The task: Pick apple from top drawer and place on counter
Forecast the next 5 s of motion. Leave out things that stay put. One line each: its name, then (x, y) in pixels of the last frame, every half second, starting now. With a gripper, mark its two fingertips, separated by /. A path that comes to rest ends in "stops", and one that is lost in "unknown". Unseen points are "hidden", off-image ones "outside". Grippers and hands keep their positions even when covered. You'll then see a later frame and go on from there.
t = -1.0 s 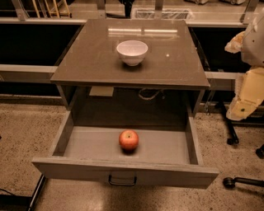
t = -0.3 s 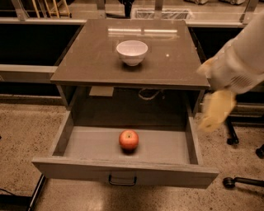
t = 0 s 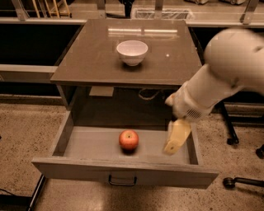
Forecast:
red apple: (129, 140) (129, 140) (129, 140) (129, 140) (129, 140) (129, 140) (129, 140) (129, 140) (129, 140) (124, 141) (108, 139)
robot gripper: (166, 102)/(167, 153) (168, 109)/(169, 161) (165, 107)/(165, 157) (155, 103)/(155, 152) (144, 99)/(145, 147) (136, 101)/(138, 147) (132, 112)/(135, 155) (130, 120)/(133, 156) (129, 129)/(130, 151) (123, 129)/(125, 152) (106, 126)/(111, 153)

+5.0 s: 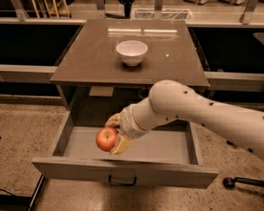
red apple: (108, 139) (112, 133) (122, 122) (138, 105) (145, 94) (150, 83) (161, 62) (159, 59) (158, 61) stops
robot gripper: (106, 126)/(111, 153) (110, 120)/(115, 147) (122, 109)/(124, 137) (140, 93)/(136, 120) (148, 83)/(141, 109) (153, 73)/(146, 96) (164, 54)/(156, 73) (162, 53)/(153, 68) (161, 55)/(153, 69) (162, 55)/(152, 73) (163, 55)/(151, 76)

